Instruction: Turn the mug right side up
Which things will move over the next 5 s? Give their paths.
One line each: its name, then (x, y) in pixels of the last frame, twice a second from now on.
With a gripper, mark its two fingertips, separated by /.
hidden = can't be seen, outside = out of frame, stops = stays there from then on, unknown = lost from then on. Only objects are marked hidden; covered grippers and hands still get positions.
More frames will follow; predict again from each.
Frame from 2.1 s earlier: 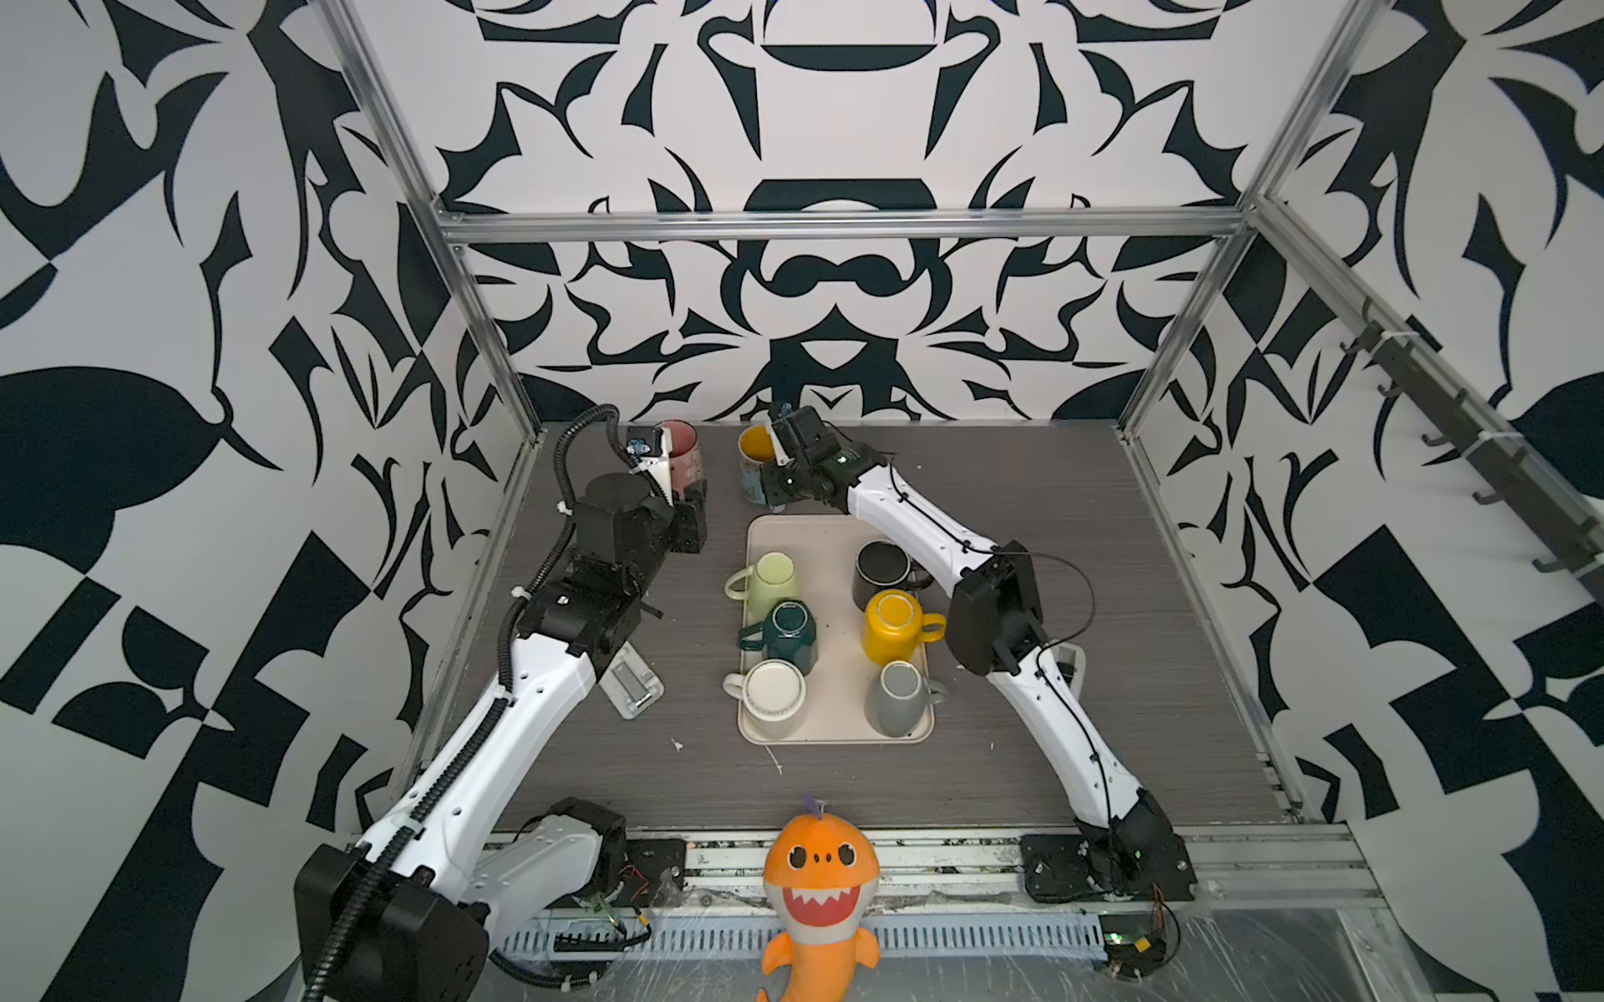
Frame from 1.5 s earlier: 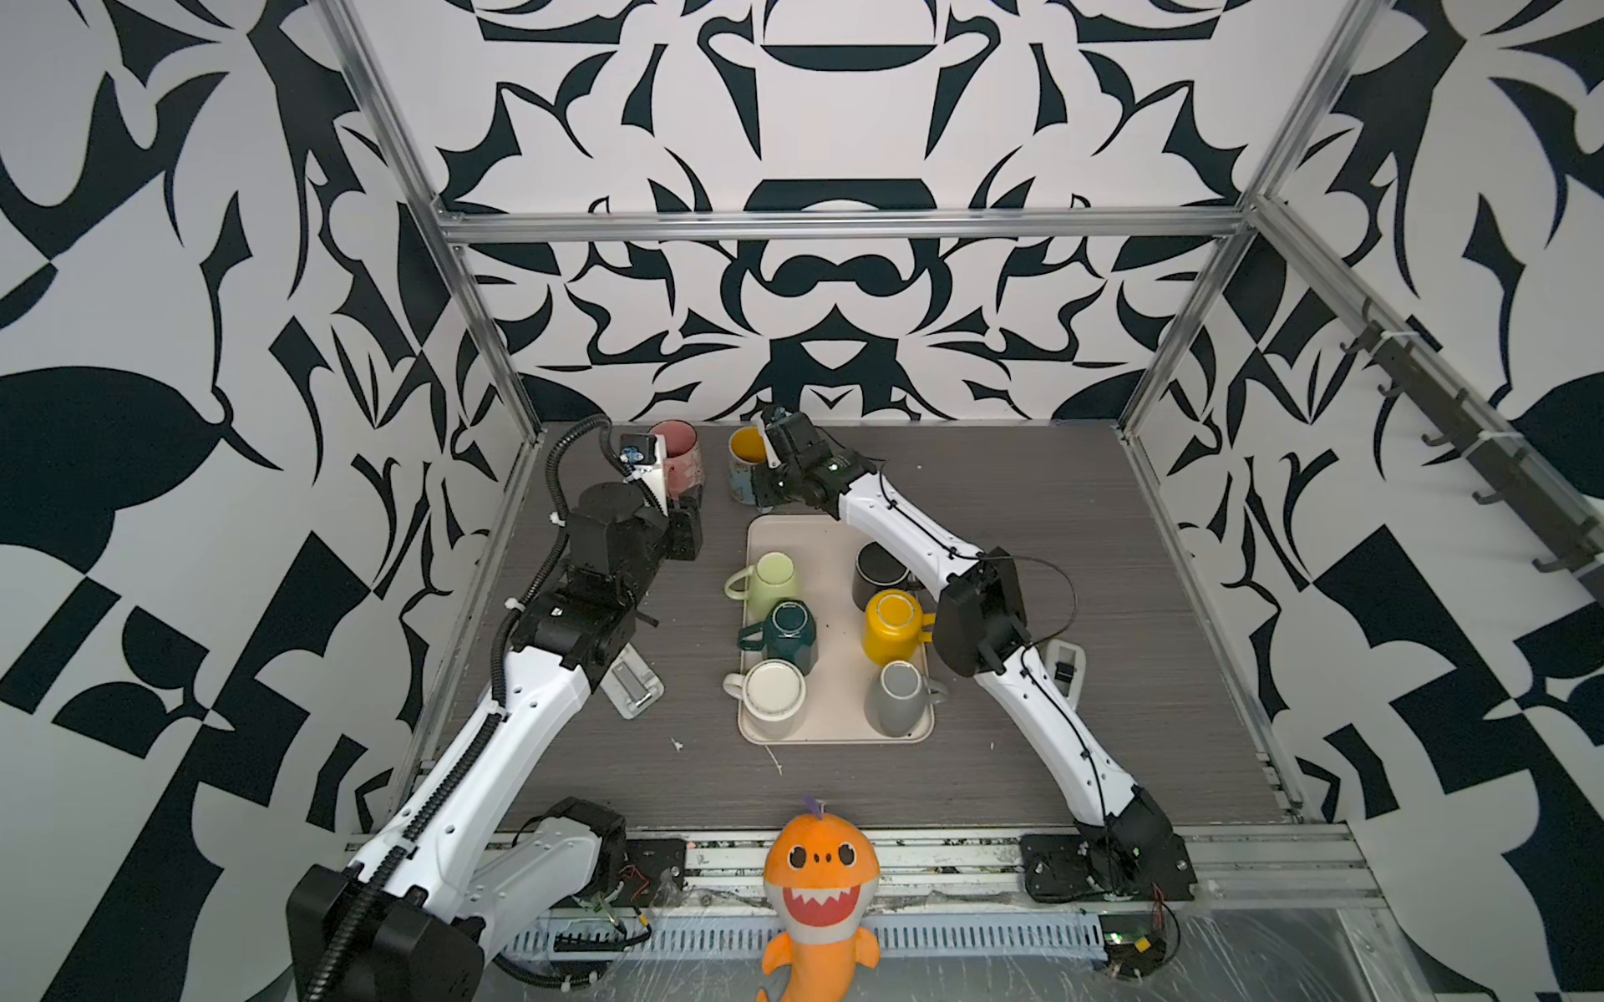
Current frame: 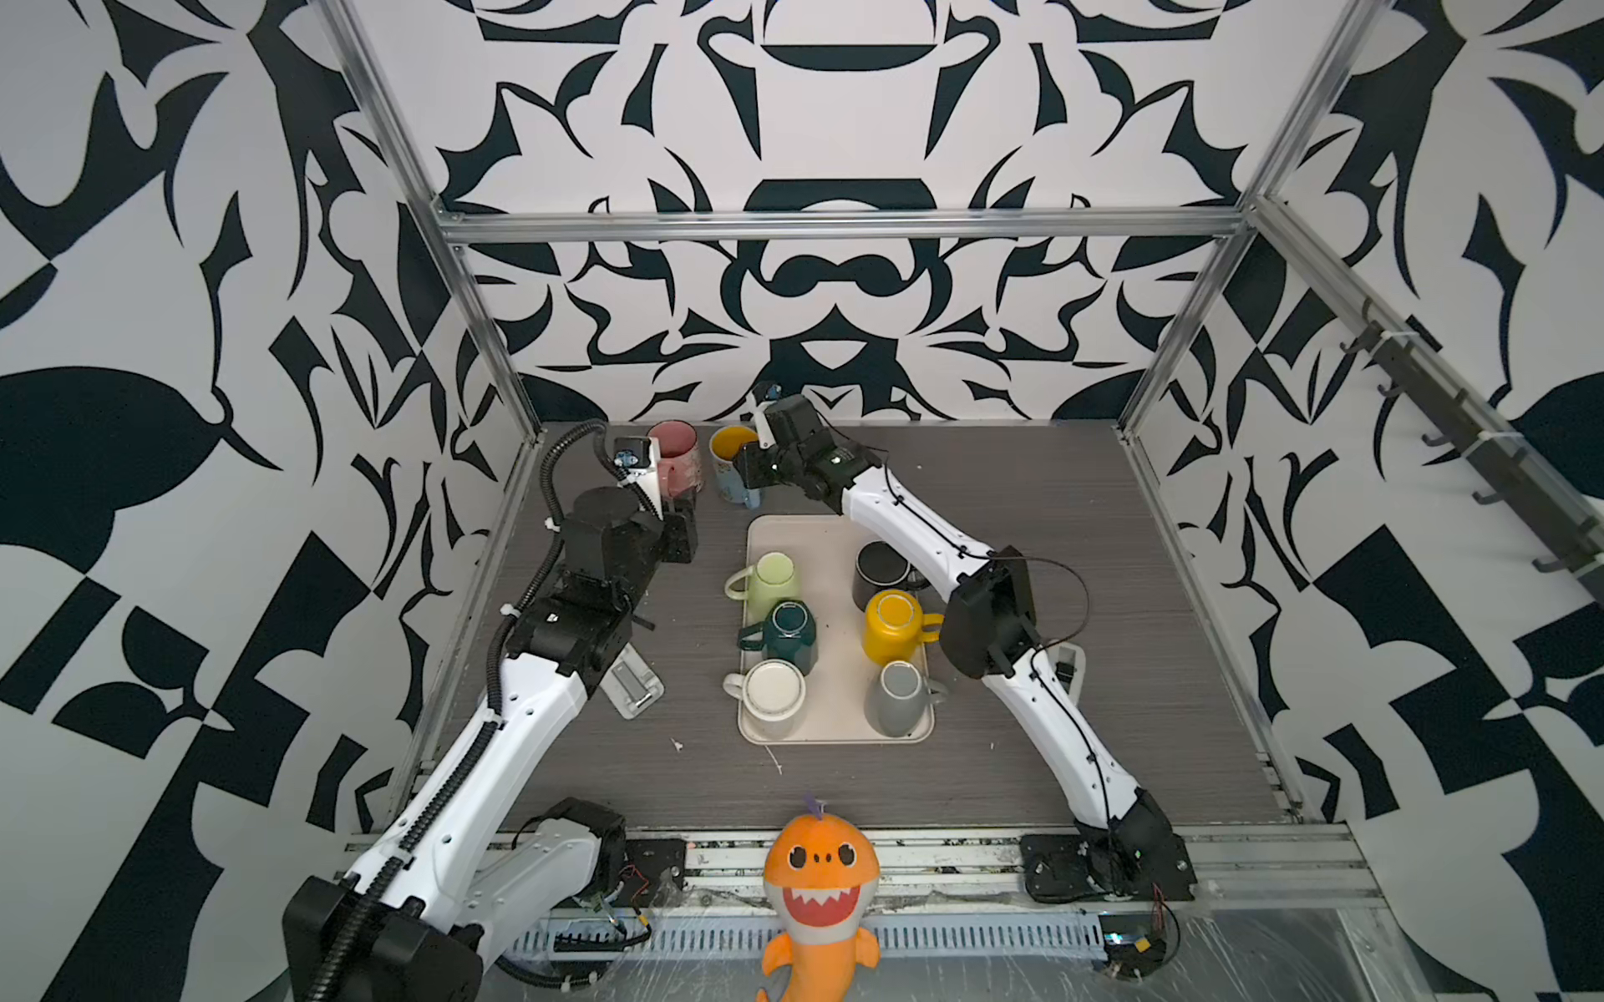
robot's left gripper: (654, 488)/(694, 490) (655, 477)/(697, 477) (662, 510)/(700, 485) (681, 558)/(694, 519) (717, 596)/(719, 557) (736, 601)/(735, 564) (738, 588)/(736, 559) (736, 580)/(735, 554) (745, 572)/(743, 549) (749, 565)/(748, 551) (757, 550)/(756, 544)
robot's right gripper: (730, 460)/(749, 457) (774, 420)/(800, 414) (862, 495)/(893, 490) (895, 507)/(931, 503) (908, 511)/(944, 509) stops

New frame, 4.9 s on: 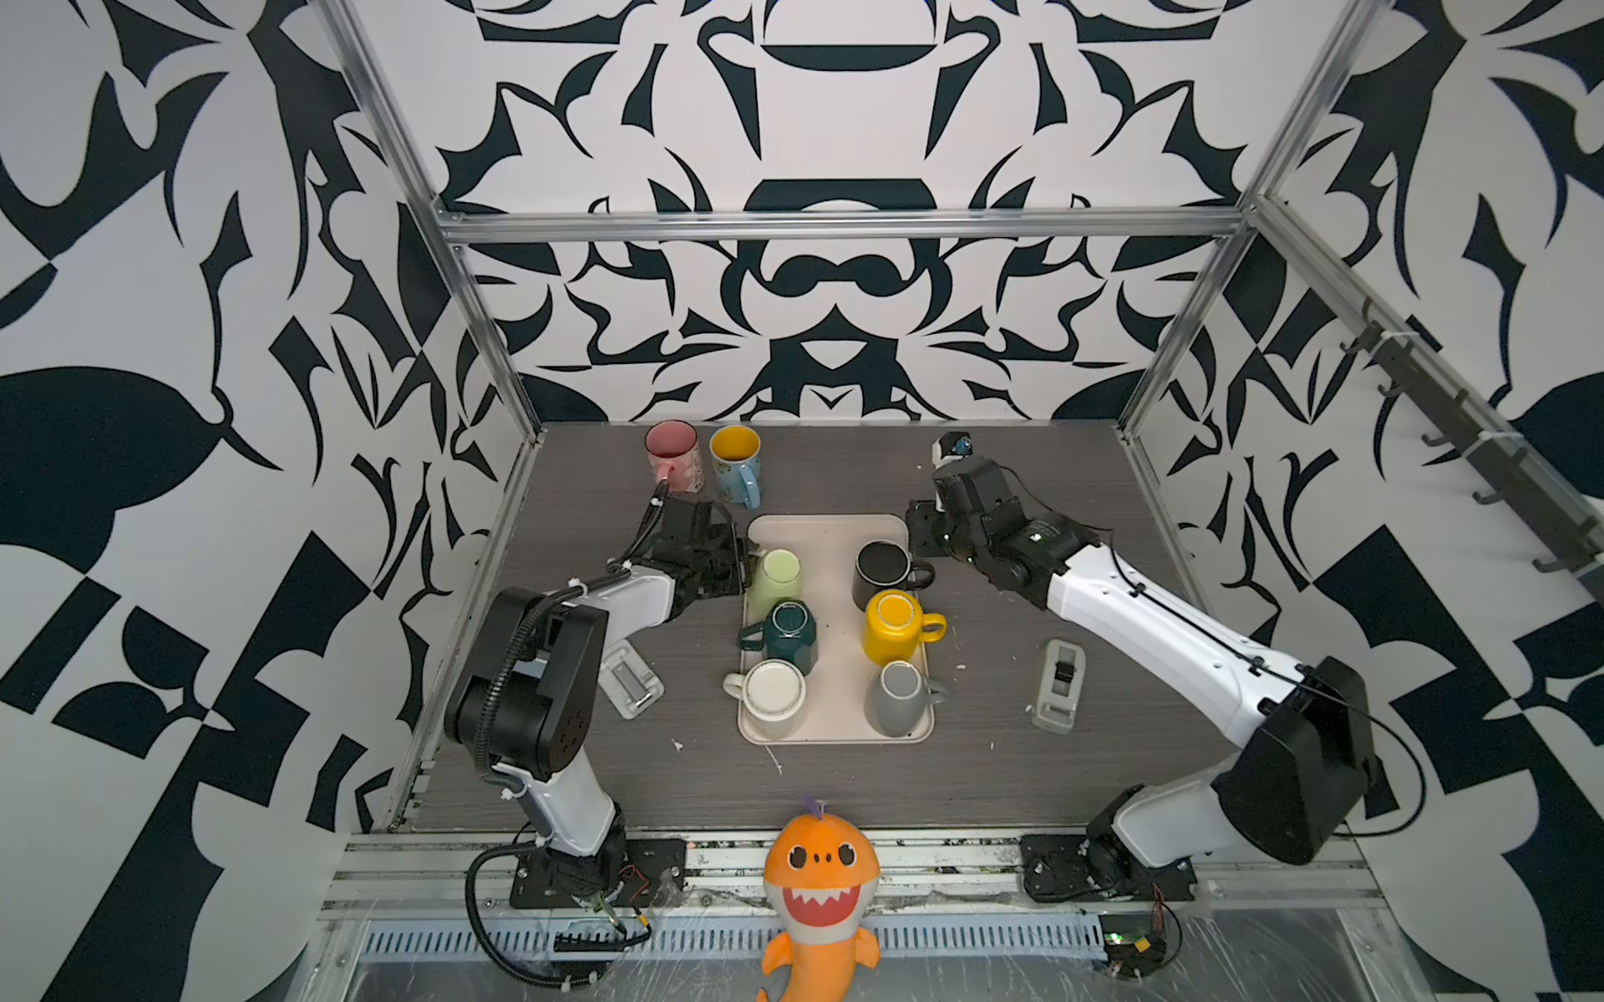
light green mug: (772, 584) (767, 557) (769, 525) (771, 492) (790, 481) (806, 478) (816, 478) (822, 477) (826, 473) (841, 460) (845, 447)
robot's left gripper: (756, 552)/(755, 546) (757, 517)/(757, 512) (758, 463)/(761, 460) (801, 478)/(807, 480) (833, 499)/(838, 504) (850, 509)/(853, 514) (859, 504)/(863, 509) (863, 507)/(866, 511) (861, 504)/(865, 510) (845, 491)/(866, 520) (793, 464)/(831, 490)
robot's right gripper: (908, 516)/(943, 515) (908, 517)/(943, 516) (905, 511)/(938, 510) (891, 471)/(920, 468) (869, 447)/(898, 439) (850, 474)/(880, 456) (853, 500)/(880, 482) (849, 507)/(864, 498) (857, 504)/(860, 503) (858, 485)/(860, 483) (873, 483)/(877, 482)

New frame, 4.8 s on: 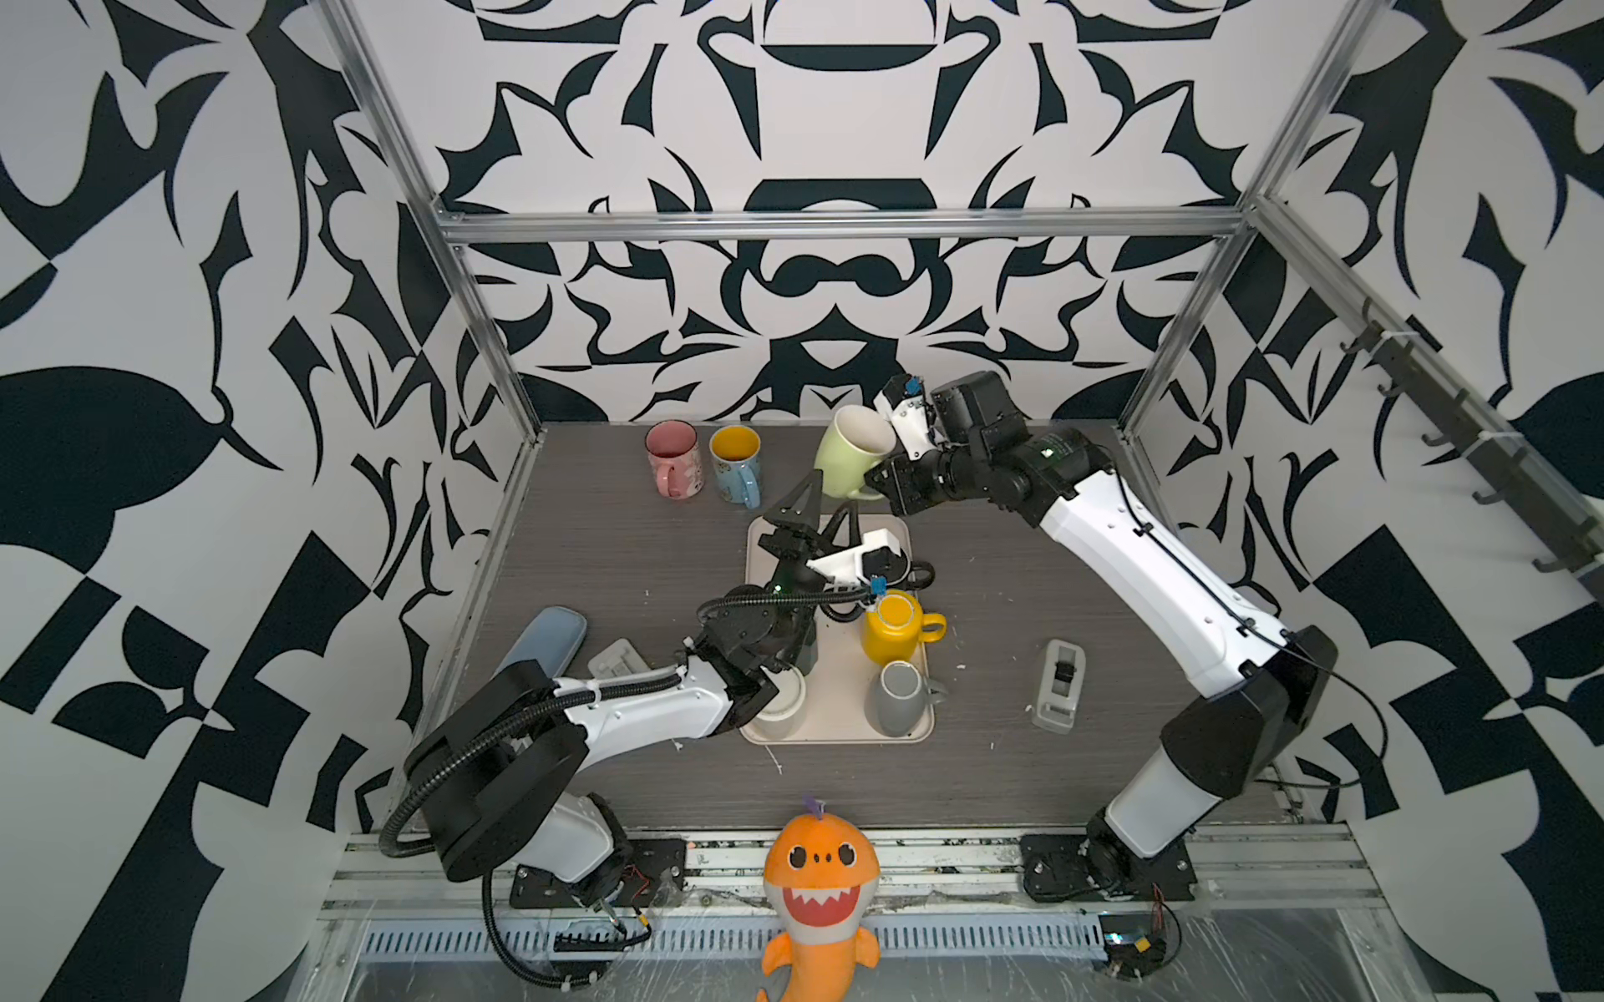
light green mug: (855, 451) (835, 443) (797, 451) (800, 456) (801, 460) stops
robot's left gripper: (820, 472)/(851, 499) (723, 446)/(776, 468) (662, 476)/(721, 483) (662, 501)/(712, 496) (663, 504)/(712, 498) (661, 508)/(710, 501) (660, 514)/(709, 507) stops
robot's right gripper: (874, 483)/(878, 482) (854, 470)/(857, 469) (817, 470)/(820, 469) (814, 477)/(817, 476) (810, 489)/(813, 489) (806, 482)/(809, 481) (803, 477)/(807, 477) (801, 488)/(804, 487) (794, 483)/(806, 480) (787, 486)/(807, 483) (782, 492)/(802, 490)

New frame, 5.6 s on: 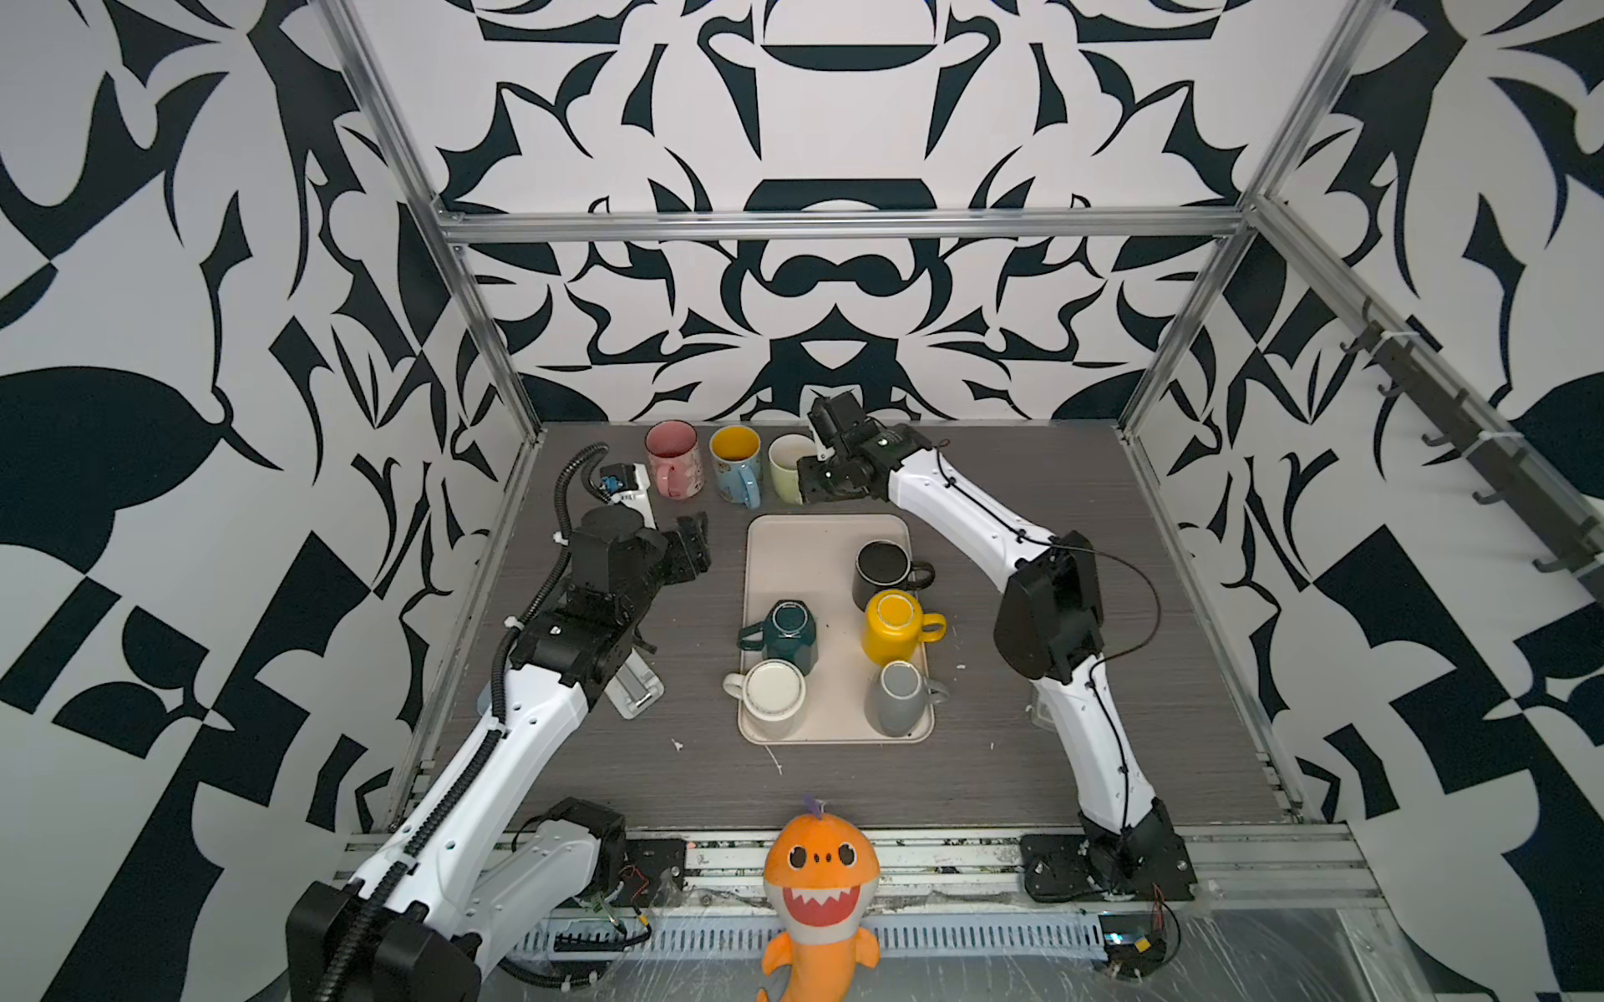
robot's right gripper: (800, 485)/(829, 482) (878, 503)/(908, 508) (934, 538)/(955, 563) (936, 543)/(945, 573) (925, 540)/(936, 572) (918, 548)/(929, 576) (907, 552)/(916, 573) (904, 555)/(910, 568) (903, 551)/(905, 557) (903, 532)/(905, 537) (875, 518)/(878, 522)

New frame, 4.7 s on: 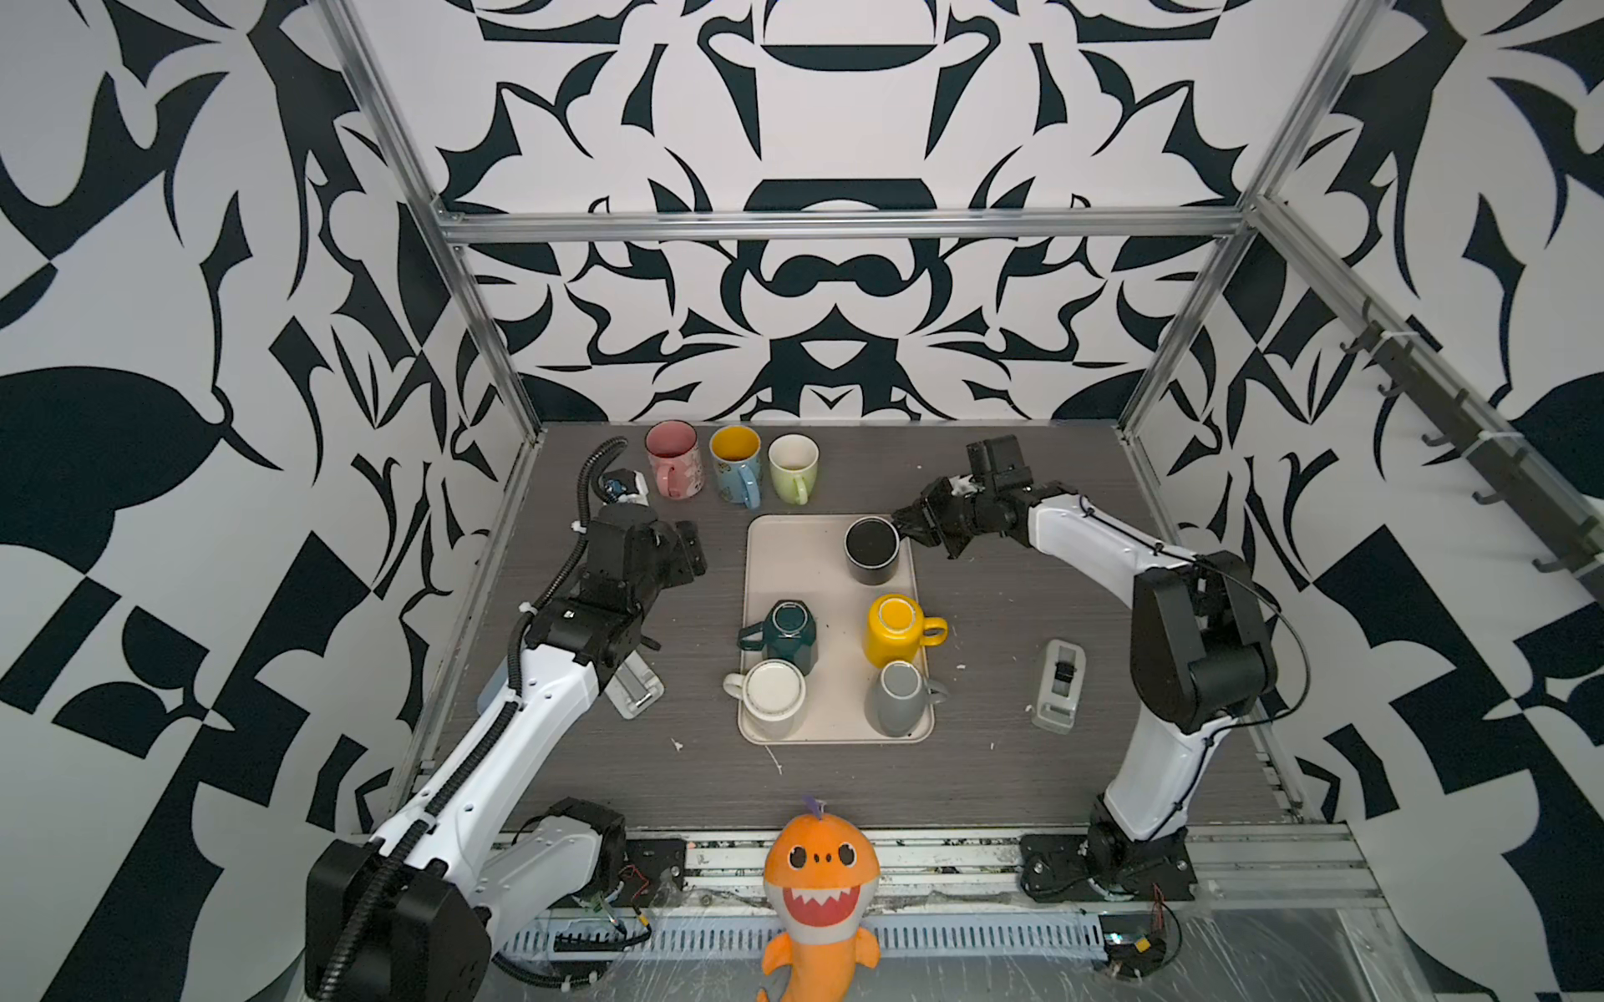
black mug: (872, 549) (869, 549) (875, 546) (867, 511) (859, 494) (845, 491) (832, 489) (828, 488) (822, 488) (804, 481) (794, 476)
robot's left gripper: (642, 538)/(694, 526) (662, 507)/(711, 498) (690, 471)/(736, 467) (733, 430)/(774, 434) (764, 465)/(798, 476) (772, 485)/(804, 499) (775, 502)/(802, 513) (774, 502)/(798, 512) (773, 502)/(795, 512) (772, 504)/(787, 511) (770, 502)/(778, 506)
robot's right gripper: (894, 523)/(897, 528) (869, 521)/(874, 523) (868, 519)/(874, 517) (827, 524)/(830, 520) (813, 506)/(815, 503) (795, 515)/(796, 512) (781, 510)/(781, 507) stops

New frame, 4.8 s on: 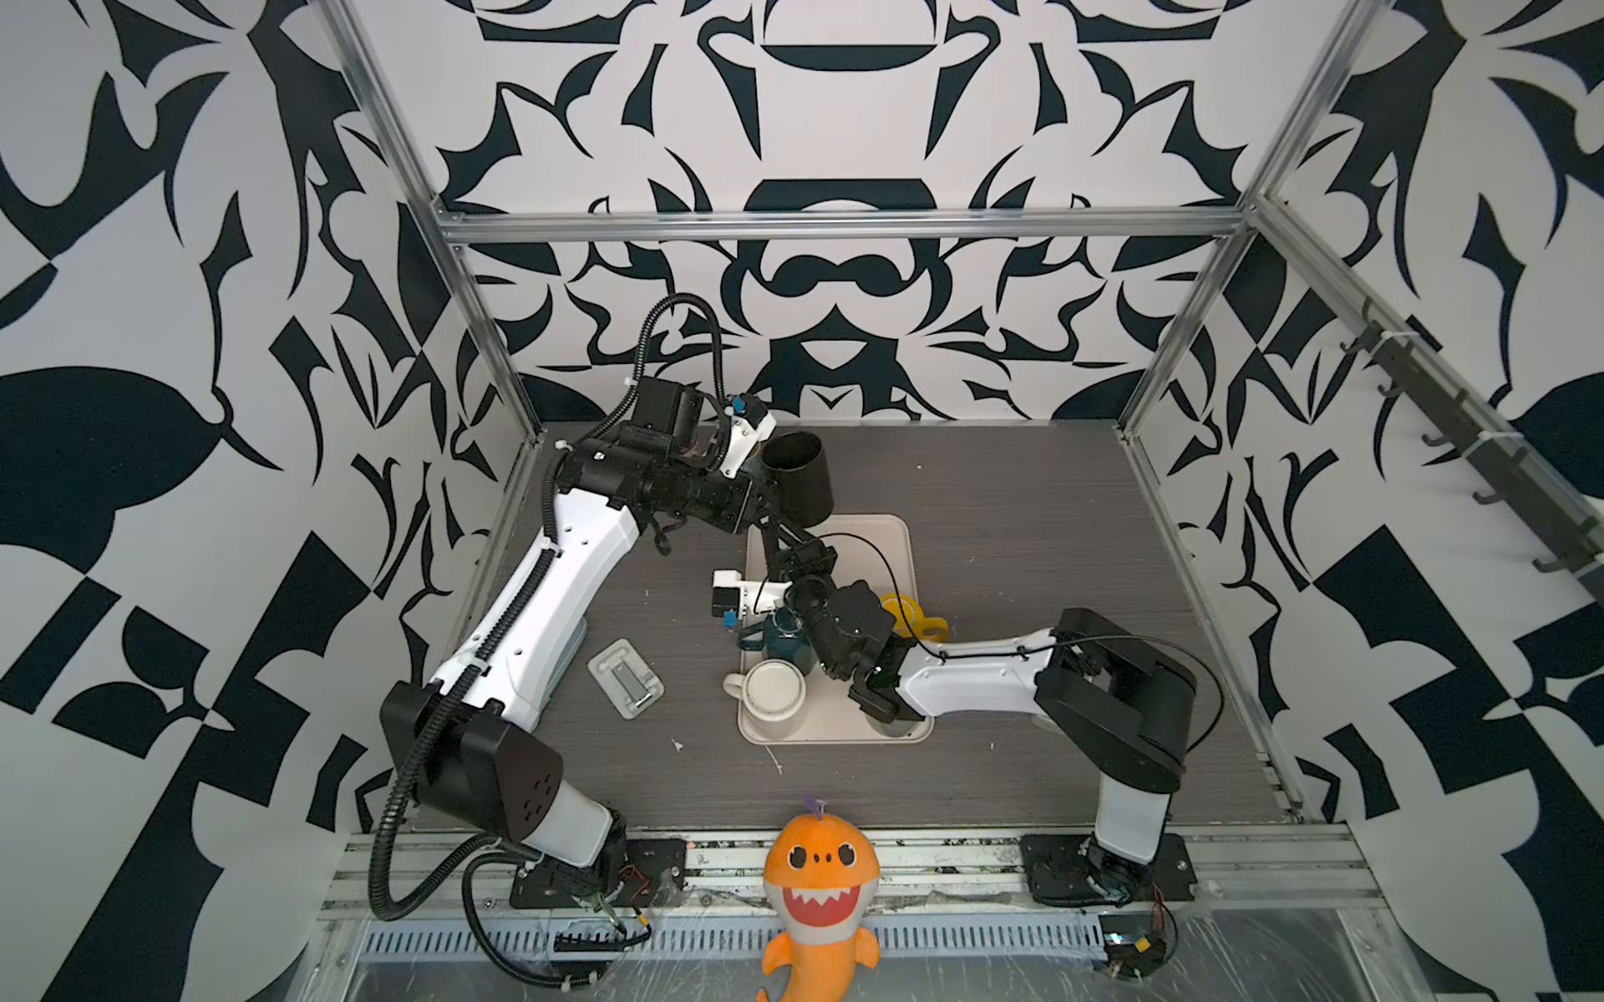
black mug: (794, 476) (794, 476) (792, 446) (811, 434) (859, 456) (862, 462) stops
robot's left gripper: (771, 504)/(779, 508) (773, 501)/(781, 504) (770, 475)/(779, 478) (786, 463)/(796, 466) (845, 483)/(854, 486) (858, 469)/(867, 471) (847, 476)/(857, 476) (848, 485)/(857, 486) (847, 487)/(855, 488) (843, 487)/(858, 488) (825, 479)/(852, 480)
robot's right gripper: (771, 518)/(772, 515) (769, 519)/(771, 507) (788, 509)/(807, 481) (881, 486)/(933, 458) (911, 508)/(949, 512) (930, 518)/(963, 530) stops

